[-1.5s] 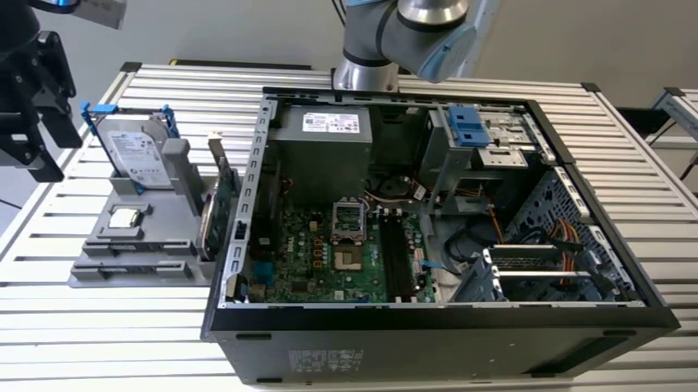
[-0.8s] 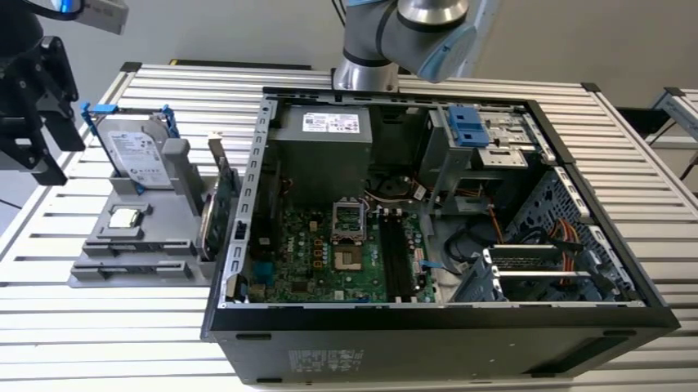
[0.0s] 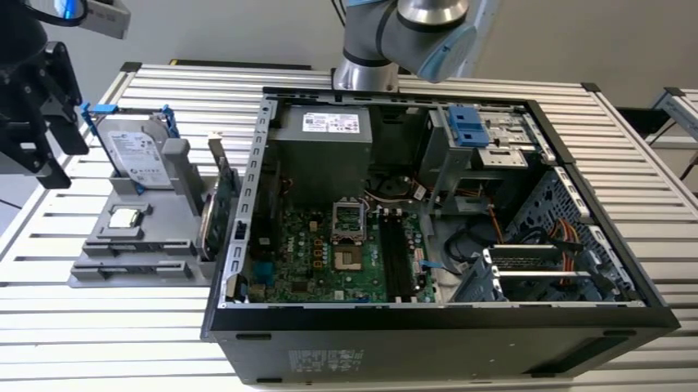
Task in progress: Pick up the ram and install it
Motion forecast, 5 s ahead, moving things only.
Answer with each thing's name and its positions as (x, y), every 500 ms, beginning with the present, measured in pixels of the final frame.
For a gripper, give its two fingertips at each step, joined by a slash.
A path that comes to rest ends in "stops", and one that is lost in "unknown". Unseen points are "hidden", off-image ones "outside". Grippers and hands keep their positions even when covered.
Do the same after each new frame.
gripper: (79, 133)/(45, 194) (82, 135)/(49, 196) (84, 137)/(50, 198) (86, 139)/(51, 199) (88, 141)/(53, 202) (89, 143)/(55, 204) (91, 146)/(57, 206) (93, 148)/(59, 209) (95, 151)/(61, 211) stops

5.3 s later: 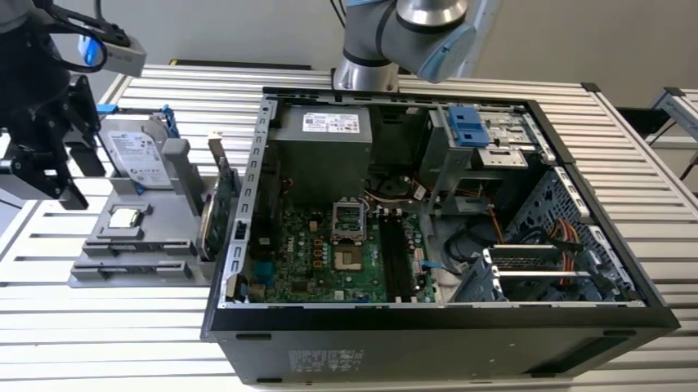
gripper: (98, 156)/(65, 216) (99, 158)/(67, 218) (101, 160)/(69, 220) (101, 161)/(70, 221) (102, 162)/(70, 222) (102, 163)/(71, 222) (103, 164)/(72, 223) (104, 165)/(73, 225) (105, 167)/(74, 226) stops

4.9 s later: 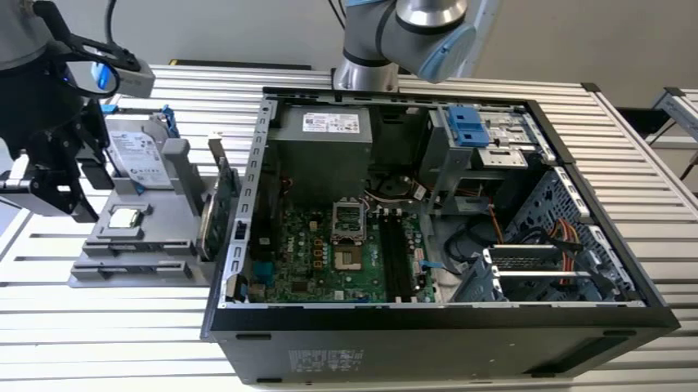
gripper: (107, 170)/(77, 229) (108, 171)/(78, 230) (109, 173)/(79, 232) (109, 175)/(80, 233) (110, 176)/(81, 235) (111, 178)/(82, 237) (112, 179)/(83, 238) (113, 181)/(85, 240) (113, 183)/(85, 242) (114, 185)/(86, 244) (114, 189)/(87, 247)

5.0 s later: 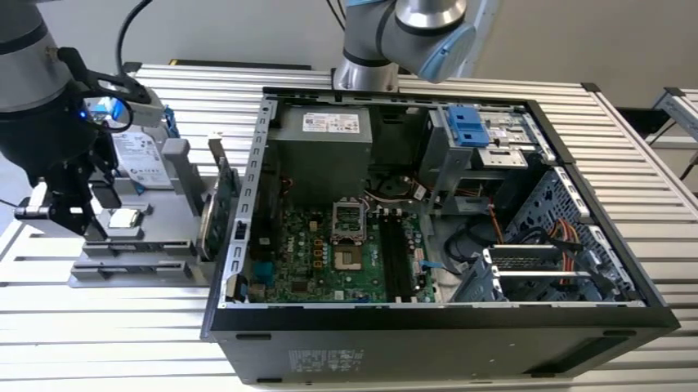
gripper: (114, 189)/(87, 247) (116, 192)/(89, 251) (117, 196)/(91, 255) (119, 200)/(93, 258) (121, 203)/(96, 261) (123, 206)/(98, 264) (125, 209)/(101, 267) (127, 211)/(103, 269) (129, 213)/(106, 271) (131, 216)/(109, 273) (132, 220)/(110, 277)

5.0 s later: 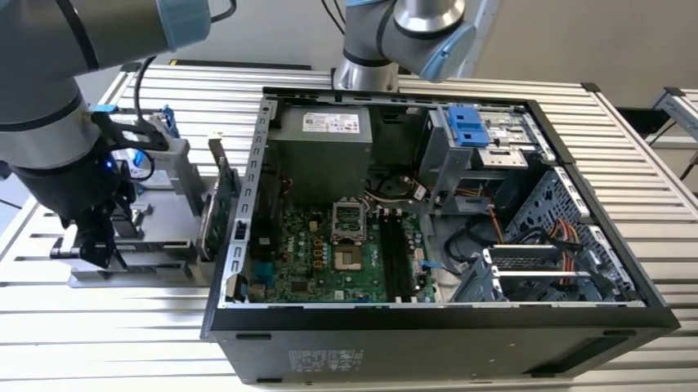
gripper: (132, 220)/(110, 277) (132, 224)/(110, 282) (133, 228)/(111, 286) (136, 231)/(114, 289) (138, 233)/(117, 291) (140, 236)/(119, 294) stops

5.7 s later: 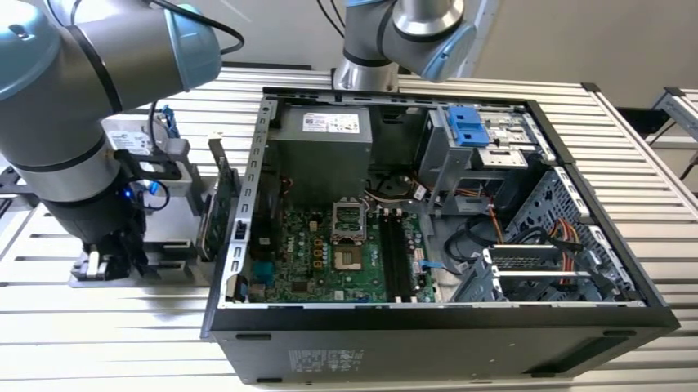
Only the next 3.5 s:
gripper: (145, 239)/(125, 295) (145, 238)/(125, 295) (140, 266)/(137, 273) stops

